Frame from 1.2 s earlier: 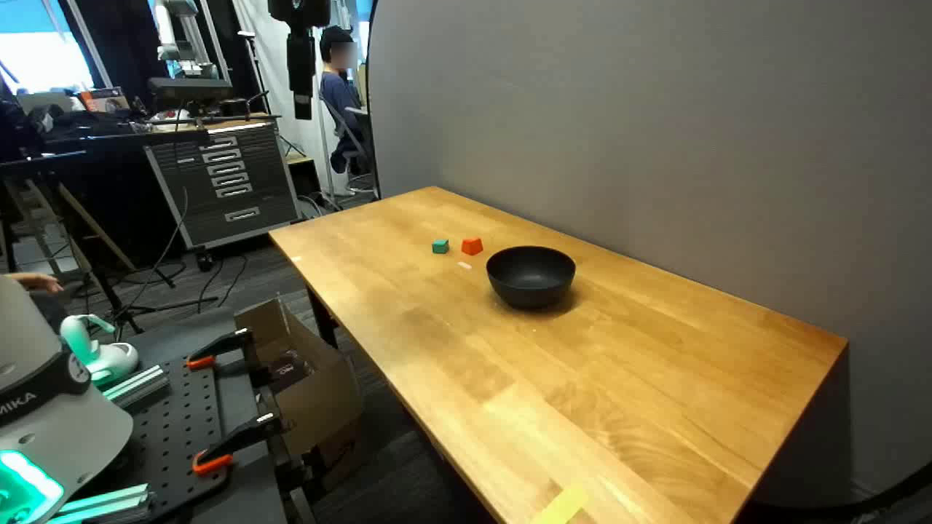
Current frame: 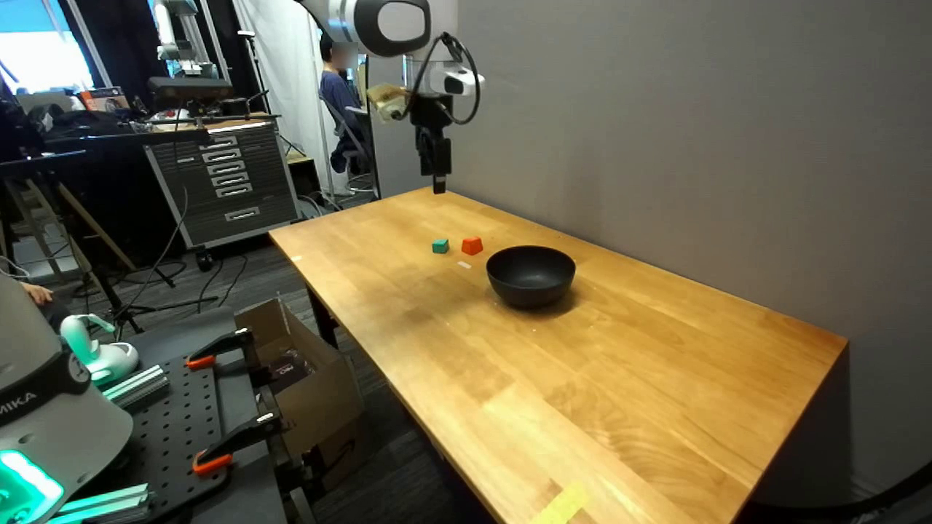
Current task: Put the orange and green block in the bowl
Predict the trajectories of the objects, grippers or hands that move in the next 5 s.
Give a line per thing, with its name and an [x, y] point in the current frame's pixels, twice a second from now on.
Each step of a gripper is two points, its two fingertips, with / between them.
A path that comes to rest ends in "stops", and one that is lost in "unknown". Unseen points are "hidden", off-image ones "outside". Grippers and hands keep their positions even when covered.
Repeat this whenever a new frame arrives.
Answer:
orange block: [472, 246] [472, 246] [472, 246] [472, 246] [472, 246] [473, 246] [483, 240] [518, 214] [533, 224] [532, 277] [532, 281]
gripper: [439, 193]/[426, 176] [467, 212]/[451, 196] [471, 219]/[453, 205] [470, 235]/[452, 220] [471, 248]/[452, 233] [479, 253]/[461, 243] [486, 246]/[476, 241] [527, 213]/[518, 210] [536, 226]/[530, 222] [509, 243]/[504, 232] [450, 227]/[443, 213]

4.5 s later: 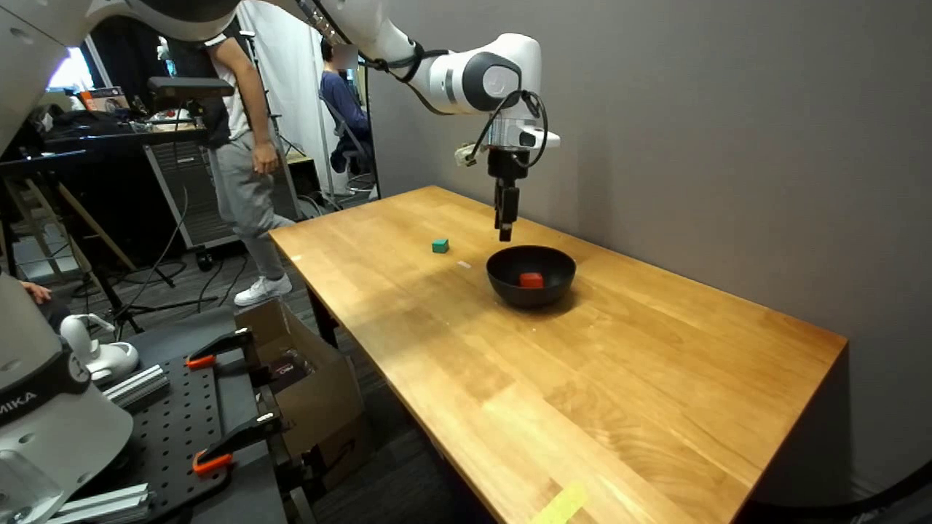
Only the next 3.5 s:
green block: [440, 246] [440, 246] [440, 246] [440, 246] [440, 246] [440, 246] [444, 247] [478, 237]
gripper: [506, 242]/[501, 231] [447, 227]/[440, 213] [413, 246]/[402, 233] [422, 254]/[404, 243] [448, 248]/[425, 240] [453, 252]/[429, 244] [448, 253]/[438, 250] [477, 251]/[467, 248]

